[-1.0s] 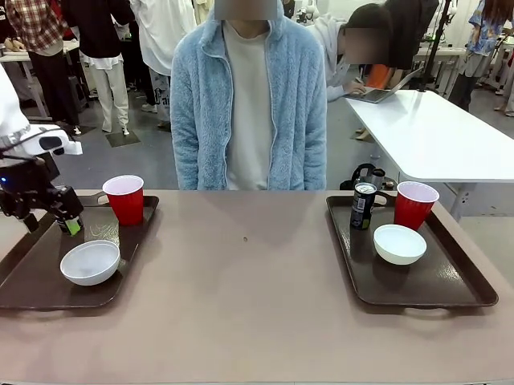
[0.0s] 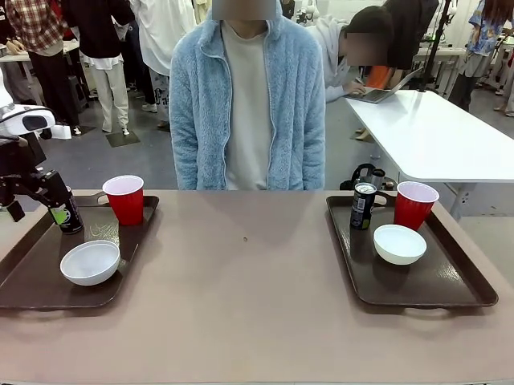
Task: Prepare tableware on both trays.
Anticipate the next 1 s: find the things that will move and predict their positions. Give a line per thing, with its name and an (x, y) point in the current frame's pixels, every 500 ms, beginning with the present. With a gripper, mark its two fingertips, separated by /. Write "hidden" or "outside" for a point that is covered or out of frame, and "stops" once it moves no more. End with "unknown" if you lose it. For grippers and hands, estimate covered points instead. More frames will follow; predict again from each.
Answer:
robot's left gripper: (60, 222)/(22, 220) (65, 213)/(35, 219) (7, 170)/(7, 202)

